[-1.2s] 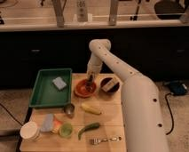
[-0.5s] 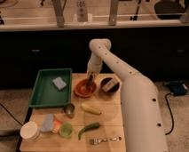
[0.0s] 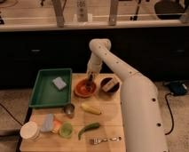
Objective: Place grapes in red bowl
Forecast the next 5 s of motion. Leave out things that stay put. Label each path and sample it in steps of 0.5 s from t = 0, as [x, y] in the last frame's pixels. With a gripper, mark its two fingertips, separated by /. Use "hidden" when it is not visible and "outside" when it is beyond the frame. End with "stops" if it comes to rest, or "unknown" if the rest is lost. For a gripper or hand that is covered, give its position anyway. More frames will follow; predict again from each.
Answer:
dark grape bunch: [89, 82] [90, 83] [91, 85] [90, 87] stops
robot's right gripper: [93, 83]/[88, 80] [98, 85]/[84, 78] [99, 85]/[83, 77] stops

